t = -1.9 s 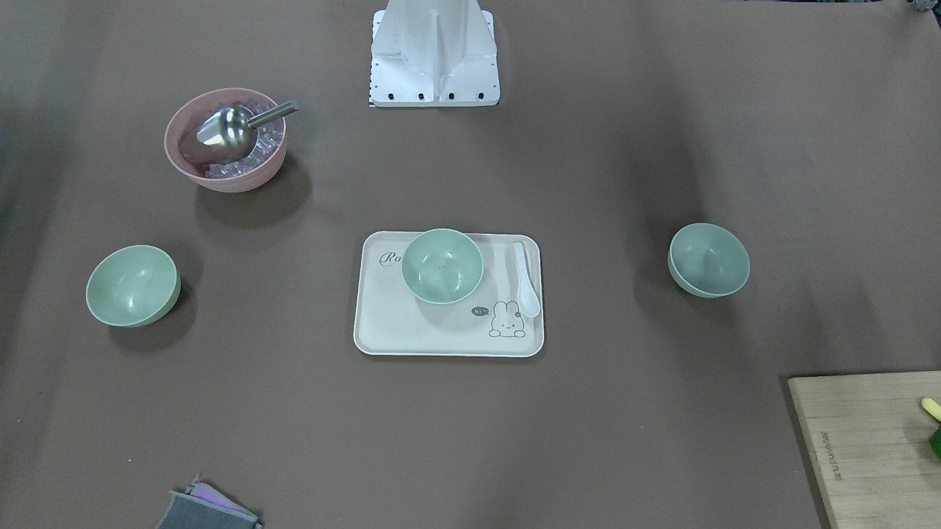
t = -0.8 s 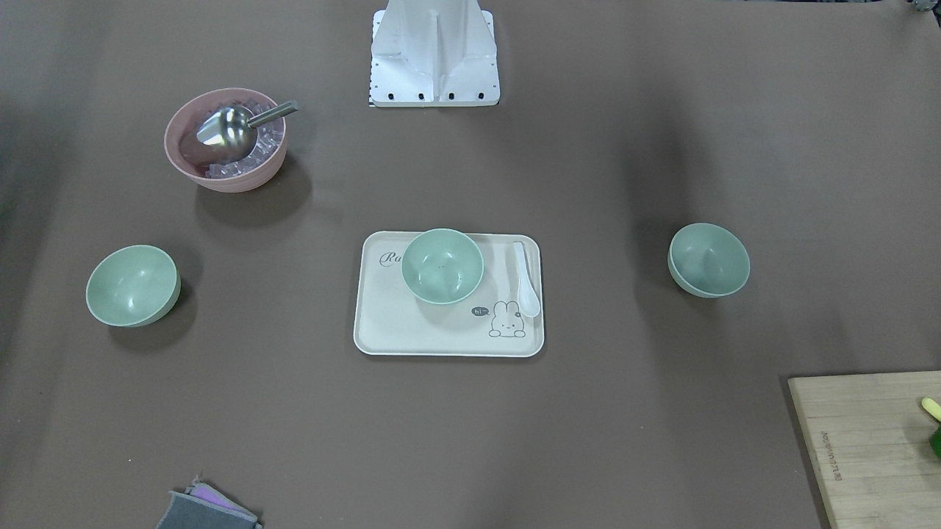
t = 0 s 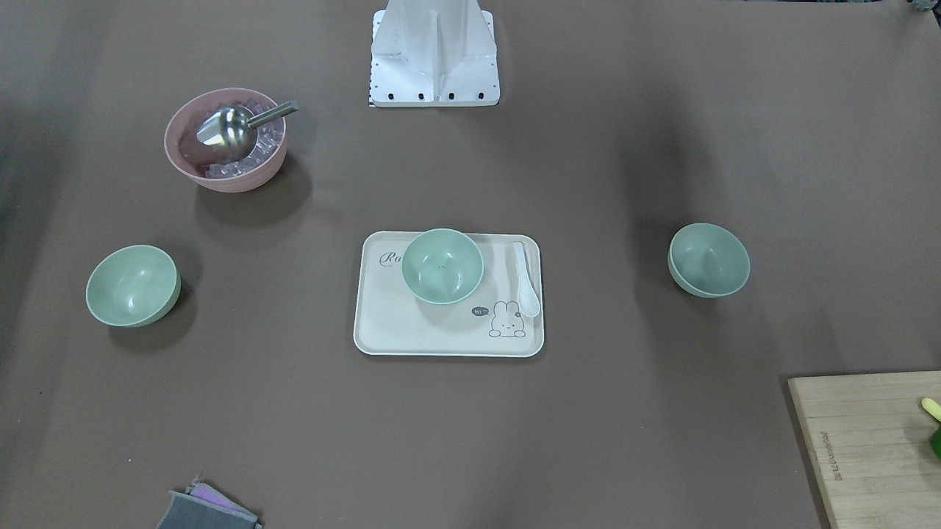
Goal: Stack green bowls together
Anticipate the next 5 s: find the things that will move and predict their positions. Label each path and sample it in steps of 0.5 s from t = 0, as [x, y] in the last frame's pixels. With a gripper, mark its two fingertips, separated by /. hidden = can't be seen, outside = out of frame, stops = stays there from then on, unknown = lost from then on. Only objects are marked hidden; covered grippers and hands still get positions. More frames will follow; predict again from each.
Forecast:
green bowl: [132, 285] [132, 285] [132, 285] [132, 285] [132, 285] [132, 285] [132, 285] [167, 290] [214, 290] [291, 272] [367, 254]
robot's left gripper: outside outside outside outside outside outside outside outside/[916, 175] [855, 226]/[806, 222] [766, 243]/[725, 241] [739, 257]/[714, 255]
robot's right gripper: outside outside outside [57, 300]/[4, 310] [78, 300]/[28, 311] [108, 300]/[61, 311] [114, 299]/[86, 304] [120, 293]/[118, 293] [209, 303]/[207, 303] [329, 267]/[326, 267] [377, 251]/[375, 251]

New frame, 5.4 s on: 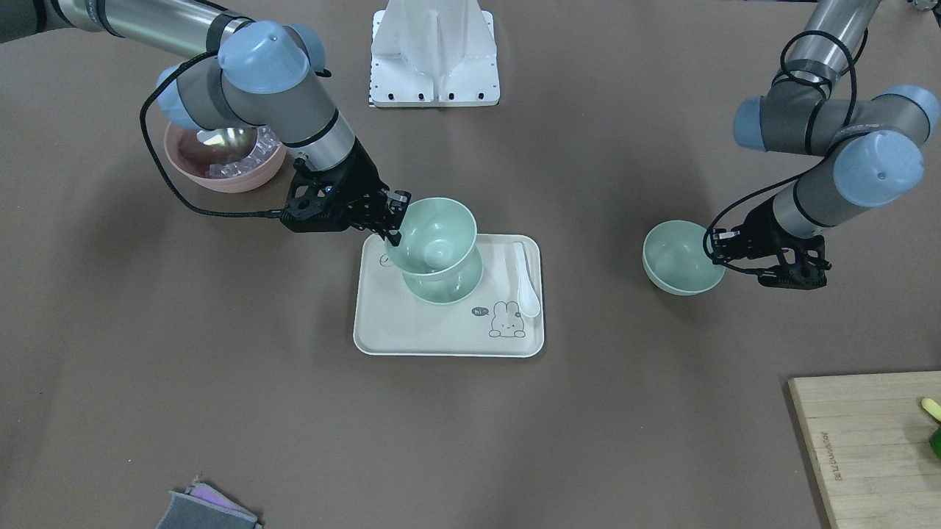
green bowl: [431, 240] [437, 251] [442, 261] stops
green bowl: [684, 257] [641, 251] [541, 225] [496, 230] [467, 245] [446, 256] stops
robot's left gripper: [715, 260]/[713, 260] [676, 255]/[674, 255] [584, 224]/[582, 224] [499, 215]/[497, 215] [480, 225]/[478, 225] [490, 241]/[472, 241] [574, 244]/[526, 241] [793, 234]/[745, 221] outside/[895, 208] outside/[931, 192] outside
robot's right gripper: [398, 247]/[396, 247] [404, 257]/[401, 257] [420, 259]/[396, 258] [366, 267]/[317, 263] [226, 266]/[176, 266] [134, 263]/[81, 267] [85, 258]/[31, 263] outside outside outside outside

